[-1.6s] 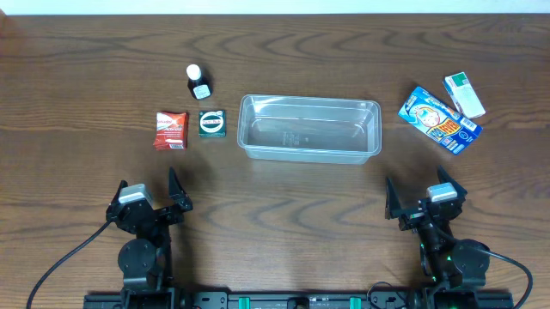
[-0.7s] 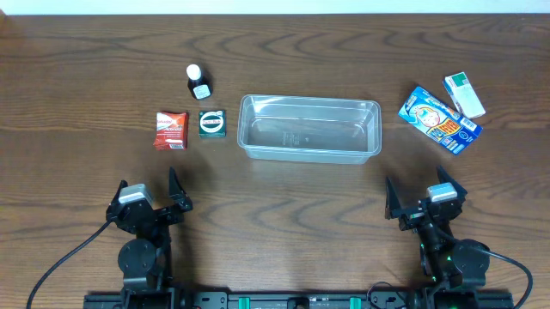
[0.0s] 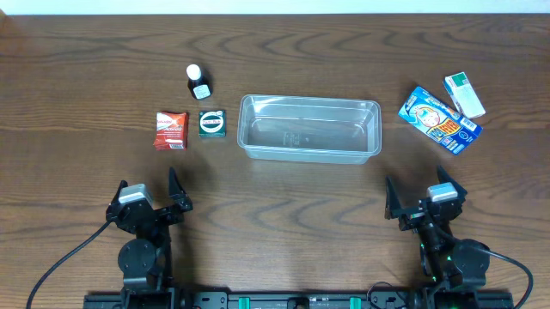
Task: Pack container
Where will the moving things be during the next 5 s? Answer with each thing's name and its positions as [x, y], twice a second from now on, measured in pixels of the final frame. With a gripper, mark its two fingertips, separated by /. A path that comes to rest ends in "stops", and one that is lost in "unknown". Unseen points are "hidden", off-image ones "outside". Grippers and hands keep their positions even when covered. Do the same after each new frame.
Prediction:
blue printed box: [440, 120] [440, 120] [440, 120] [440, 120] [440, 120] [439, 121] [437, 122] [435, 123] [445, 105] [398, 92] hidden
robot's right gripper: [389, 178]/[436, 167] [399, 149]/[449, 137] [417, 97]/[463, 95] [425, 98]/[467, 87] [418, 113]/[452, 102] [427, 114]/[452, 107] [428, 118]/[445, 115] [437, 116]/[437, 116] [446, 106]/[446, 106] [398, 73]/[398, 73] [347, 101]/[347, 101]

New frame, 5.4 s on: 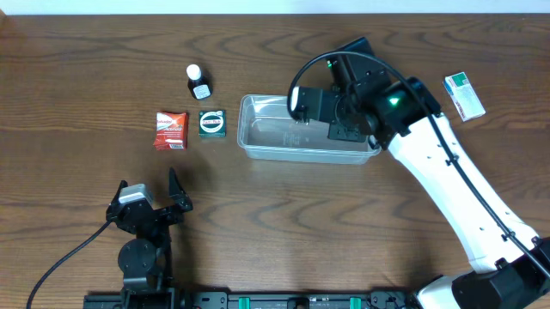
robot's right gripper: [333, 110]/[333, 110] [328, 114]/[328, 114] [321, 124]/[321, 124] [312, 119]/[312, 119] [319, 124]/[319, 124] [325, 131]/[325, 124] [320, 140]/[324, 115] [311, 129]/[316, 118] [322, 91]/[322, 91] [331, 94]/[331, 94] [337, 97]/[337, 97]

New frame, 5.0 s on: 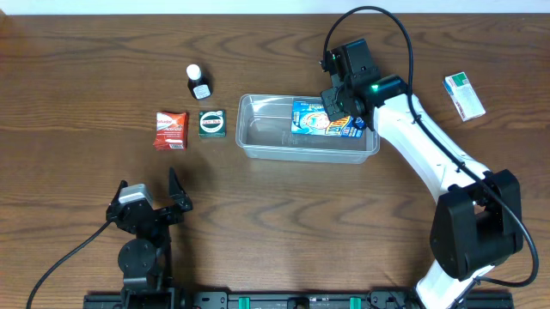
blue printed box: [327, 118] [328, 125] [328, 132] [328, 138] [328, 141] stops
clear plastic container: [308, 129] [308, 129] [308, 129] [308, 130] [308, 134] stops
robot's right gripper: [337, 97]/[337, 97] [338, 105]/[338, 105] [336, 119]/[336, 119] [316, 133]/[316, 133] [320, 146]/[320, 146] [326, 156]/[326, 156] [326, 137]/[326, 137] [334, 134]/[334, 134] [351, 117]/[351, 117] stops

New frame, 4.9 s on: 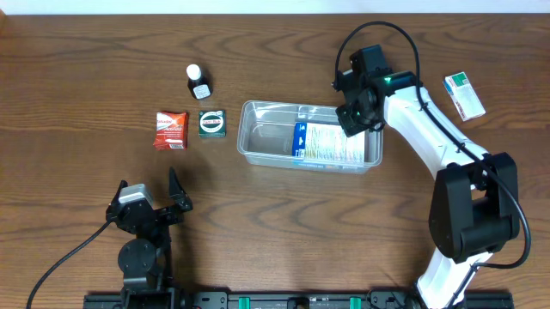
small white and green box: [464, 96] [464, 96] hidden hidden [462, 96] [458, 95] [455, 90] [401, 68] [339, 95] [334, 119] [331, 135]
robot's right gripper: [350, 122]/[350, 122] [347, 120]/[354, 117] [382, 70]/[419, 60] [439, 86]/[473, 81] [451, 95]/[483, 89] [454, 103]/[465, 101] [450, 96]/[459, 95] [390, 75]/[398, 71] [339, 103]/[344, 98] [331, 128]/[335, 123] [332, 146]/[341, 134]

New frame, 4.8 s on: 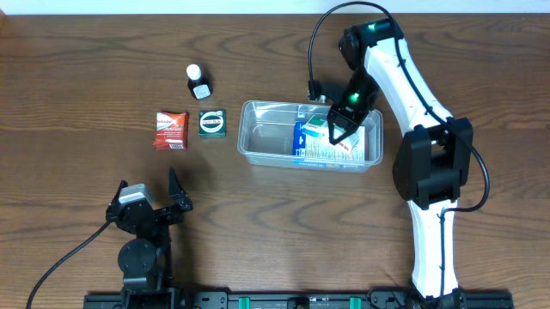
blue printed box: [329, 142] [329, 142] [329, 142] [329, 142] [329, 142] [329, 144] [329, 148] [329, 149] [329, 149] [332, 146] [342, 134]
small white and green box: [331, 134] [331, 137] [332, 140] [332, 142] [332, 142] [332, 144] [332, 148] [332, 149] [332, 149] [334, 146] [345, 134]
clear plastic container: [310, 136] [310, 136] [310, 136] [310, 136] [310, 136] [310, 138] [310, 140] [310, 141] [310, 141] [313, 138] [326, 127]
robot's right gripper: [333, 142]/[338, 137] [331, 142]/[343, 123] [327, 119]/[333, 115] [330, 122]/[331, 121] [334, 130]/[336, 130] [329, 150]/[331, 150] [328, 161]/[330, 160] [338, 160]/[340, 159] [339, 160]/[340, 159] [343, 157]/[344, 157] [356, 142]/[356, 142]

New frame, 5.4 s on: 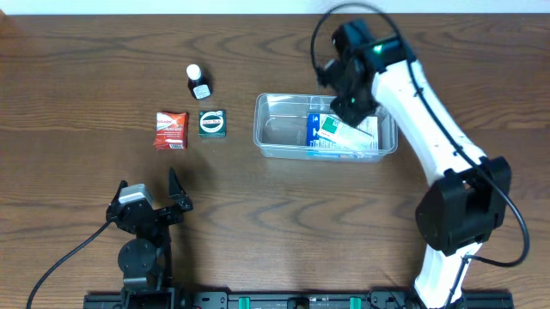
robot's left gripper: [126, 182]/[171, 172] [126, 182]/[171, 172] [126, 182]/[171, 172] [133, 180]/[178, 173] [138, 175]/[184, 168] [154, 140]/[196, 134] [162, 145]/[201, 140] [149, 125]/[188, 117] [151, 126]/[188, 118] [153, 128]/[189, 122] [152, 129]/[187, 123]
robot's right gripper: [346, 119]/[357, 109] [398, 82]/[441, 72] [439, 79]/[485, 80] stops

